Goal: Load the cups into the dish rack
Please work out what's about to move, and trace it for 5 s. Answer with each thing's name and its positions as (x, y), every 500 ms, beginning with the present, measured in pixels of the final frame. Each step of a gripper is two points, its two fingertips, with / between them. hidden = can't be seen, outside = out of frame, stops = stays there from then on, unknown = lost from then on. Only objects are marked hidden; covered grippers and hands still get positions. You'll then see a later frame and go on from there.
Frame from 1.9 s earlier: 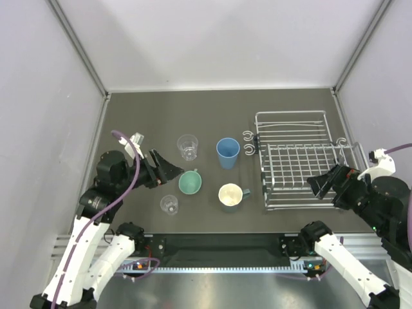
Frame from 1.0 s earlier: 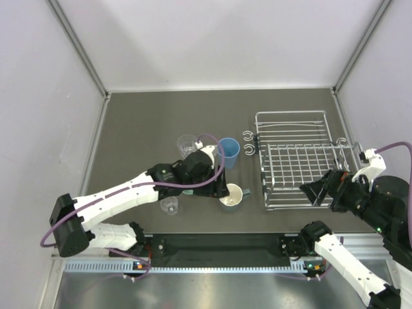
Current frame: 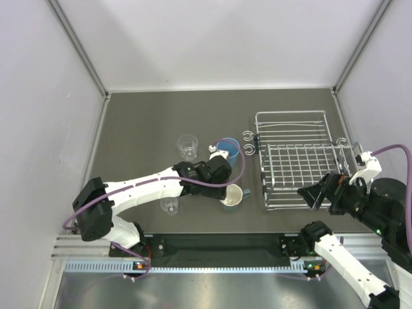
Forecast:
grey-blue mug with cream interior: (232, 198) (232, 199) (226, 198) (212, 185) (203, 170) (208, 190) (209, 192) (213, 189) (211, 184) (211, 179) (214, 180)
robot's left gripper: (216, 194)/(224, 195) (219, 196)/(222, 196) (216, 198)/(218, 198) (200, 177)/(201, 177) (191, 161)/(192, 162) (201, 176)/(202, 178) (196, 175)/(197, 177) (204, 170)/(205, 172) (198, 165)/(200, 168) (199, 160)/(200, 163) (203, 163)/(204, 166)
robot's right gripper: (299, 189)/(321, 190) (296, 191)/(317, 193) (295, 192)/(317, 193) (285, 179)/(305, 179) (259, 159)/(272, 159) (222, 163)/(235, 160) (219, 155)/(227, 161) (212, 159)/(220, 164) (217, 168)/(226, 170) (219, 173)/(224, 177) (217, 170)/(221, 178)

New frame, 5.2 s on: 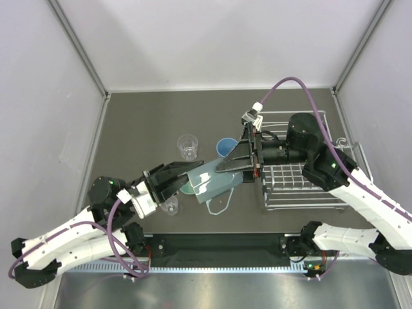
grey-blue mug with cream interior: (216, 181) (217, 180) (221, 176) (246, 150) (282, 116) (303, 113) (314, 122) (314, 132) (313, 140) (312, 144) (312, 144)
robot's left gripper: (203, 163)/(204, 165) (205, 162)/(206, 165) (187, 149)/(200, 173) (152, 137)/(175, 159) (158, 149)/(180, 158) (156, 160)/(178, 164) (156, 165)/(178, 169) (156, 166)/(178, 168) (156, 166)/(178, 169) (157, 167)/(178, 169) (159, 169)/(181, 171)
robot's right gripper: (216, 170)/(220, 179) (216, 171)/(218, 179) (220, 167)/(222, 175) (238, 135)/(247, 143) (273, 100)/(290, 108) (305, 103)/(323, 111) (308, 119)/(326, 124) (307, 130)/(325, 135) (306, 136)/(324, 140) (305, 140)/(322, 143) (305, 139)/(322, 143)

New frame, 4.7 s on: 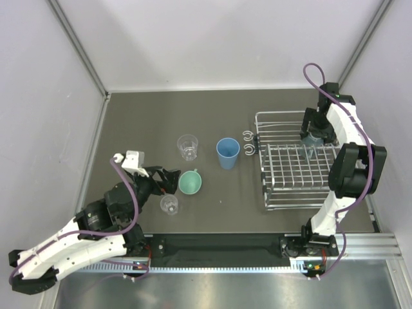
green patterned mug: (190, 182) (190, 182) (190, 182) (190, 182) (190, 182) (190, 182) (190, 183) (186, 183) (187, 176) (202, 169) (221, 167)
robot's left gripper: (157, 167)/(179, 170) (160, 168)/(182, 170) (166, 171)/(188, 171) (180, 169)/(203, 169) (191, 154)/(215, 152) (186, 173)/(203, 172) (191, 177)/(200, 177) (191, 182)/(198, 182) (195, 174)/(195, 174) (205, 162)/(205, 162) (222, 168)/(222, 168)
robot's right gripper: (305, 139)/(322, 143) (304, 138)/(325, 143) (309, 124)/(333, 130) (309, 117)/(335, 125) (260, 148)/(283, 147) (242, 166)/(265, 161) (259, 164)/(283, 162) (262, 164)/(287, 163) (266, 166)/(290, 165) (256, 170)/(277, 168) (237, 181)/(250, 172)

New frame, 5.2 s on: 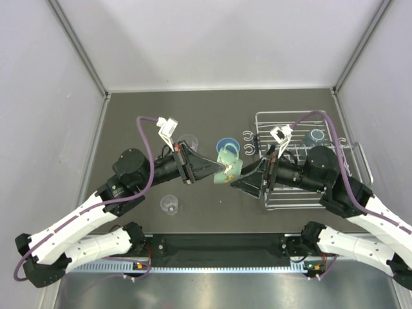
green patterned mug: (228, 167) (227, 169) (227, 170) (228, 170) (229, 168) (236, 164) (261, 143) (290, 115) (287, 113) (282, 125) (281, 144)
robot's left gripper: (224, 165)/(224, 165) (220, 169)/(220, 169) (221, 170)/(221, 170) (221, 168)/(221, 168) (223, 167)/(223, 167) (218, 165)/(218, 168) (186, 161)/(197, 164) (190, 176)/(202, 179) (188, 184)/(198, 189) (182, 186)/(193, 191) (182, 186)/(192, 190)
robot's right gripper: (231, 182)/(240, 171) (234, 175)/(237, 161) (229, 162)/(232, 155) (228, 154)/(230, 150) (224, 148)/(225, 147) (227, 149)/(228, 149) (251, 120)/(252, 120) (294, 94)/(295, 94) (289, 95)/(290, 96) (282, 113)/(283, 113) (281, 134)/(282, 134)

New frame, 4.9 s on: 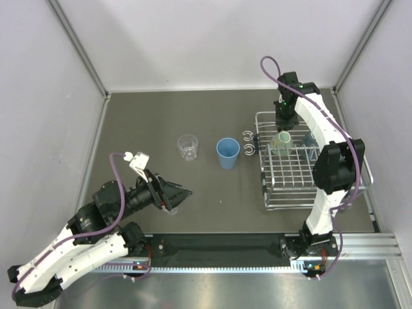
green patterned mug: (281, 143) (281, 151) (281, 154) (281, 157) stops
robot's left gripper: (182, 186)/(193, 190) (182, 186)/(193, 190) (182, 187)/(193, 191) (182, 187)/(192, 191) (182, 189)/(193, 192) (184, 185)/(197, 186) (171, 191)/(192, 187) (169, 197)/(187, 190) (169, 201)/(181, 196) (170, 202)/(175, 200) (174, 198)/(174, 198)
robot's right gripper: (281, 132)/(282, 132) (280, 140)/(281, 140) (279, 144)/(280, 144) (280, 146)/(281, 146) (275, 147)/(286, 146) (279, 125)/(296, 126) (305, 120)/(334, 125) (326, 131)/(359, 137) (319, 139)/(350, 144) (311, 145)/(340, 149) (304, 148)/(331, 151)

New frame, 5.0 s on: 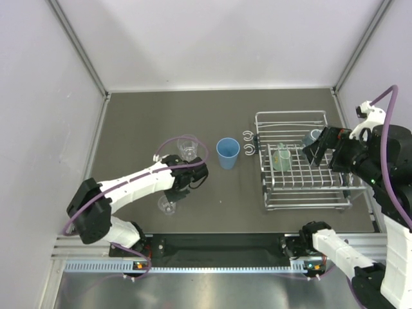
small clear glass: (167, 205) (198, 175) (207, 158) (203, 152) (198, 149) (198, 149) (198, 144) (237, 116) (277, 103) (287, 110) (296, 120)
robot's left gripper: (173, 199)/(173, 199) (195, 172)/(195, 172) (201, 160)/(201, 160) (193, 151)/(193, 151) (187, 151)/(187, 151) (188, 152)/(188, 152) (191, 154)/(187, 154) (187, 163)/(187, 162) (186, 166)/(189, 166) (182, 169)/(186, 170) (179, 172)/(182, 172)
robot's right gripper: (305, 148)/(333, 151) (284, 151)/(305, 151) (266, 146)/(273, 145) (220, 161)/(226, 157) (203, 151)/(211, 146) (200, 143)/(208, 138) (203, 137)/(208, 136) (242, 102)/(253, 102) (279, 90)/(290, 92) (289, 101)/(299, 104) (299, 114)/(307, 119)

